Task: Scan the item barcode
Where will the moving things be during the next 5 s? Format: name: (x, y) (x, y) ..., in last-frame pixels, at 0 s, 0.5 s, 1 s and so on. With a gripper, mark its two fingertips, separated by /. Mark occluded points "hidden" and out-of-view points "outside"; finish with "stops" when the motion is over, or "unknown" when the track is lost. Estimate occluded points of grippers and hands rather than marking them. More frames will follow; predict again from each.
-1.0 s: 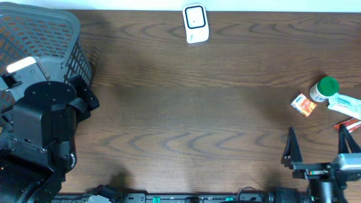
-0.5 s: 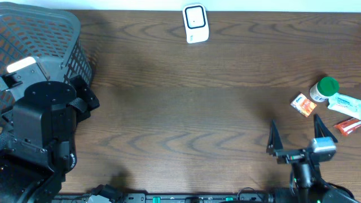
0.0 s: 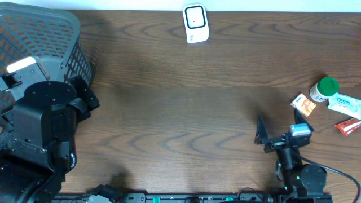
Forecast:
robot's left gripper: (31, 97)/(74, 77) (31, 97)/(74, 77) (31, 97)/(74, 77) (31, 97)/(74, 77) (23, 101)/(67, 80) (0, 135)/(38, 105) (35, 142)/(63, 118) (54, 134)/(78, 114) (65, 131)/(87, 114) (71, 132)/(93, 116) (70, 129)/(92, 113)

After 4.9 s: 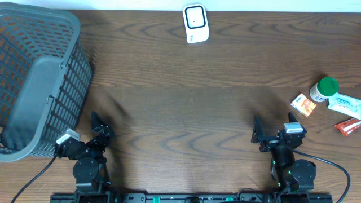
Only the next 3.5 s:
robot's left gripper: (70, 130)/(92, 114) (73, 124)/(101, 113) (78, 121)/(108, 114) stops

